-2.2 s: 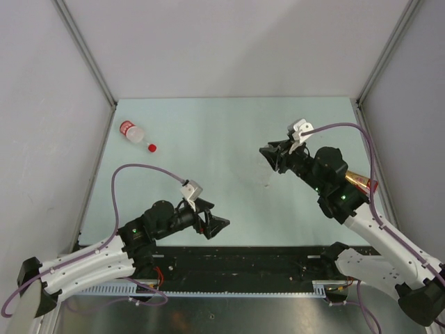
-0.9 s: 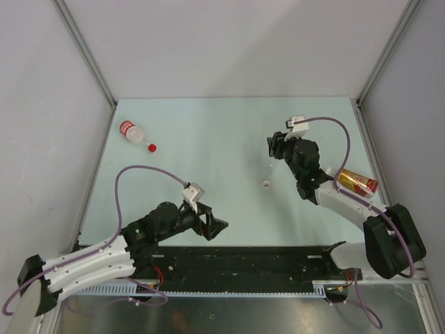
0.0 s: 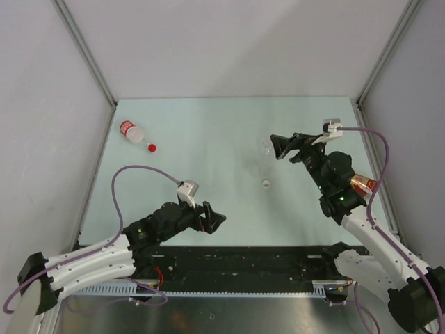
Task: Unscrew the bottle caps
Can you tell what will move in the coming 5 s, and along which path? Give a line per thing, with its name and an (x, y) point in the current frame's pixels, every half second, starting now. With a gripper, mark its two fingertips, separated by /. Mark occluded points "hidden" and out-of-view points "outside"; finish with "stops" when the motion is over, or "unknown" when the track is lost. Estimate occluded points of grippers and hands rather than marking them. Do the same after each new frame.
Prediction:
clear unlabeled plastic bottle: (265, 159) (240, 170) (228, 163) (223, 149) (219, 135) (218, 134) (218, 134) (218, 134) (219, 136) (216, 133) (216, 133)
clear bottle with red label: (134, 134) (134, 134) (134, 134) (134, 134) (134, 134) (134, 134) hidden hidden (171, 131) (178, 142) (197, 144)
red bottle cap: (152, 148) (152, 148) (152, 148) (152, 148) (152, 148) (151, 148) (150, 148) (151, 146) (165, 168) (178, 186) (193, 189)
robot's left gripper: (207, 209)/(225, 216) (198, 200)/(218, 204) (189, 166)/(211, 166) (163, 141)/(185, 135) (133, 142)/(151, 128) (130, 140)/(147, 128) (135, 147)/(147, 140) (145, 144)/(159, 136) (170, 147)/(182, 144) (184, 156)/(190, 158) (202, 156)/(206, 160)
robot's right gripper: (273, 135)/(294, 133) (274, 145)/(293, 147) (272, 157)/(291, 156) (270, 162)/(289, 161) (265, 167)/(284, 164) (261, 170)/(280, 167) (260, 170)/(280, 167) (256, 172)/(274, 168) (241, 180)/(253, 173) (219, 196)/(224, 189) (207, 200)/(207, 193)

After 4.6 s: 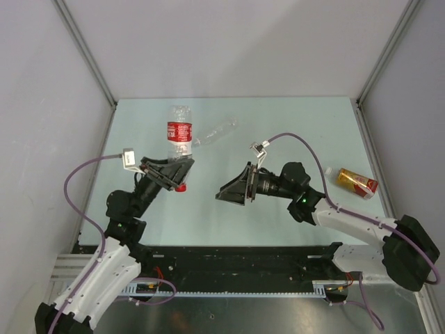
clear bottle with red label: (179, 143) (203, 144) (221, 146) (227, 147) (231, 146) (236, 145) (236, 151) (230, 163) (224, 176) (215, 185) (212, 190)
red bottle cap: (180, 187) (197, 189) (209, 191) hidden (224, 191) (236, 186) (243, 190) (242, 201) (242, 213) (235, 220) (238, 220)
robot's left gripper: (187, 156)/(192, 158) (209, 156)/(213, 160) (227, 162)/(230, 167) (234, 160)/(237, 166) (223, 158)/(230, 171) (207, 165)/(226, 176) (199, 165)/(220, 182) (203, 168)/(220, 192) (207, 173)/(217, 200) (219, 187)/(219, 213) (219, 191)/(217, 210)
robot's right gripper: (216, 195)/(220, 189) (207, 202)/(206, 194) (209, 196)/(209, 187) (214, 188)/(214, 185) (223, 182)/(224, 178) (234, 178)/(237, 175) (242, 190)/(246, 187) (244, 203)/(248, 201) (238, 213)/(242, 210) (233, 219)/(235, 217) (234, 221)/(237, 219)

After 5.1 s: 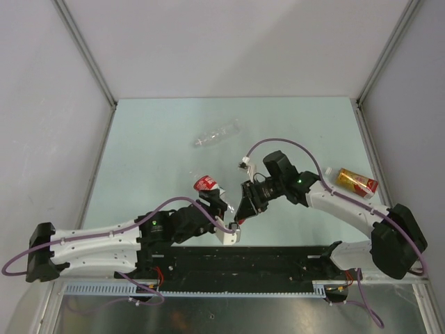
clear bottle with red label: (211, 191) (209, 195) (207, 201) (207, 207) (217, 213) (227, 214) (231, 212) (232, 211) (234, 203) stops
red bottle cap: (240, 220) (244, 211) (246, 207) (247, 206) (254, 203) (252, 190) (245, 179) (243, 176) (247, 171) (249, 168) (251, 174)
robot's left gripper: (219, 192)/(218, 209) (218, 190)/(219, 209) (220, 190)/(219, 214) (219, 198)/(219, 208) (227, 200)/(231, 212) (238, 207)/(244, 217) (236, 199)/(242, 208) (239, 201)/(244, 210) (232, 198)/(243, 218) (239, 209)/(245, 222) (231, 205)/(238, 216)
robot's right gripper: (235, 219)/(238, 217) (240, 208)/(243, 207) (240, 207)/(242, 205) (241, 206)/(243, 204) (245, 190)/(247, 185) (250, 175)/(257, 163) (248, 180)/(254, 168) (236, 181)/(237, 178) (239, 176)/(241, 172) (242, 172)/(244, 169) (244, 169)/(250, 160)

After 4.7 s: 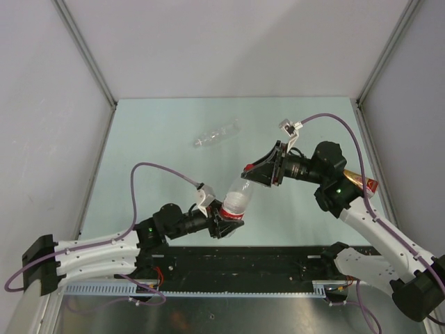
clear bottle with red label: (235, 200) (232, 204) (230, 206) (229, 204) (225, 202) (223, 200) (223, 200) (223, 204) (223, 210) (227, 214) (230, 217)
red bottle cap: (249, 168) (252, 177) (255, 185) (257, 182) (257, 182) (255, 180) (255, 180) (253, 181) (250, 185) (250, 189) (250, 192)
robot's left gripper: (238, 210)/(243, 220) (226, 206)/(234, 216) (219, 208)/(227, 219) (214, 199)/(222, 210) (210, 196)/(217, 206) (209, 195)/(216, 205) (208, 195)/(216, 205) (216, 199)/(224, 210) (219, 210)/(226, 223) (225, 215)/(230, 228) (231, 229)/(231, 242)
robot's right gripper: (243, 172)/(245, 169) (245, 165)/(253, 158) (249, 169)/(261, 167) (252, 172)/(264, 174) (253, 178)/(261, 179) (254, 180)/(257, 181) (254, 180)/(256, 180) (256, 178)/(258, 177) (251, 186)/(251, 182) (251, 187)/(251, 183) (252, 197)/(251, 191)

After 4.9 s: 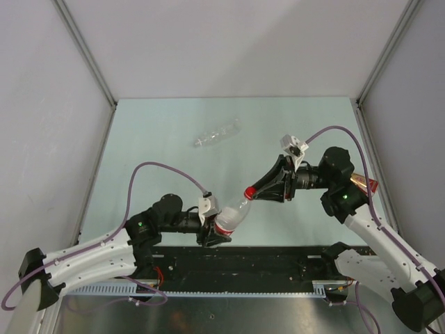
clear bottle with red label: (230, 218) (228, 212) (226, 206) (224, 199) (223, 198) (221, 197) (223, 199) (224, 200) (223, 201) (223, 201) (225, 204)
red bottle cap: (250, 193) (247, 186) (244, 179) (240, 170) (243, 170) (245, 170) (246, 173) (248, 176) stops
robot's left gripper: (230, 226)/(232, 239) (232, 240)/(229, 253) (231, 225)/(231, 238) (222, 202)/(228, 213) (216, 196)/(224, 206) (210, 199)/(219, 208) (205, 198)/(213, 207) (206, 198)/(213, 207) (206, 200)/(214, 209) (206, 201)/(213, 210) (210, 205)/(218, 215)
robot's right gripper: (251, 194)/(251, 189) (254, 207)/(252, 201) (253, 203)/(251, 181) (256, 183)/(261, 163) (259, 166)/(269, 157) (256, 164)/(266, 161) (251, 169)/(261, 170) (247, 175)/(255, 177) (248, 175)/(252, 177) stops

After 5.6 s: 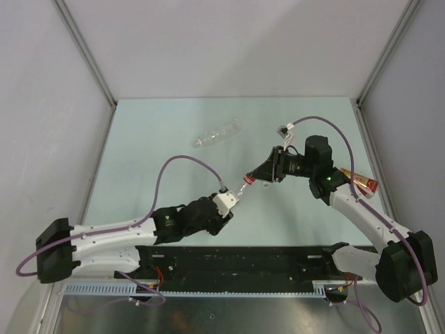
clear bottle with red label: (225, 205) (228, 215) (230, 222) (231, 229) (230, 234) (226, 235) (225, 227) (227, 207) (225, 206) (224, 207) (225, 212)
red bottle cap: (249, 178) (243, 188) (246, 193) (249, 198) (246, 198) (233, 196) (224, 192) (220, 189) hidden hidden hidden
robot's left gripper: (221, 211)/(228, 221) (226, 225)/(230, 236) (233, 240)/(232, 251) (236, 246)/(232, 257) (238, 248)/(231, 260) (235, 248)/(228, 261) (237, 241)/(232, 254) (234, 215)/(234, 225) (231, 213)/(232, 223) stops
robot's right gripper: (249, 175)/(251, 173) (244, 186)/(244, 182) (247, 199)/(245, 192) (251, 203)/(249, 195) (254, 195)/(254, 195) (254, 193)/(254, 193) (253, 190)/(253, 186) (252, 197)/(252, 172) (232, 188)/(234, 170) (228, 173)/(228, 169) (226, 175)/(227, 170)

